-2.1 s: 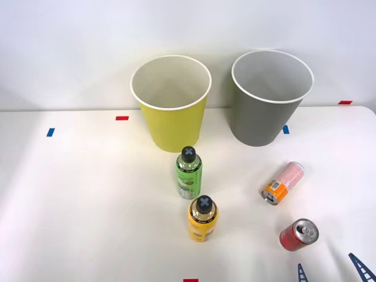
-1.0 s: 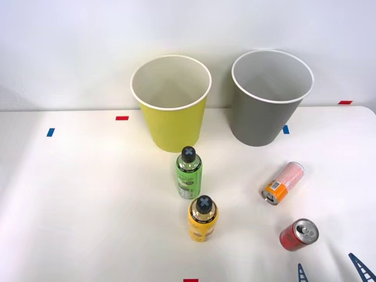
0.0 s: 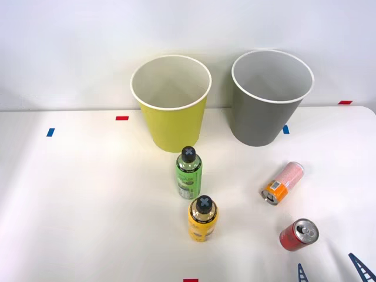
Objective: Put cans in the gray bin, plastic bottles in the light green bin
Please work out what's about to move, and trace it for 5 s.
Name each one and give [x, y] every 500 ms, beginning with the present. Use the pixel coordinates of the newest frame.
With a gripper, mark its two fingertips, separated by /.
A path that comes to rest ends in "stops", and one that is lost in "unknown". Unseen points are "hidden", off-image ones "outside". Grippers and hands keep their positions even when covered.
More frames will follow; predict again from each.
red soda can: [299, 235] [299, 235] [299, 235] [299, 235] [299, 235] [299, 235] [299, 235] [300, 234] [299, 225] [297, 180] [294, 136]
robot's right gripper: [302, 267]/[349, 257] [302, 267]/[349, 257] [299, 268]/[345, 262] [295, 268]/[339, 258] [286, 258]/[329, 250] [278, 234]/[321, 229] [272, 221]/[314, 216] [285, 219]/[303, 217] [296, 218]/[297, 218] [300, 199]/[301, 199] [292, 148]/[293, 148]

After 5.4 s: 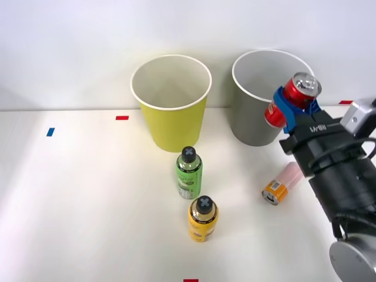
red soda can: [293, 100] [293, 68] [292, 44] [282, 46] [267, 69] hidden hidden hidden hidden hidden hidden
robot's right gripper: [287, 87]/[288, 87] [287, 55]/[288, 55] [289, 30]/[290, 30] [281, 33]/[284, 33] [254, 39]/[289, 32] [253, 48]/[293, 38] [276, 85]/[319, 76] [300, 136]/[342, 133] [301, 178]/[341, 181] [304, 190]/[345, 195] [310, 197]/[352, 203]

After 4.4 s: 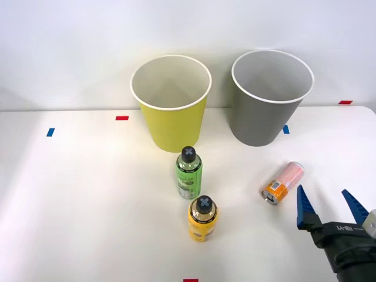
robot's right gripper: [303, 188]/[343, 193] [309, 196]/[351, 202] [307, 200]/[347, 208] [299, 206]/[338, 212] [289, 219]/[329, 219] [290, 231]/[330, 229] [287, 246]/[327, 243] [294, 256]/[335, 254] stops

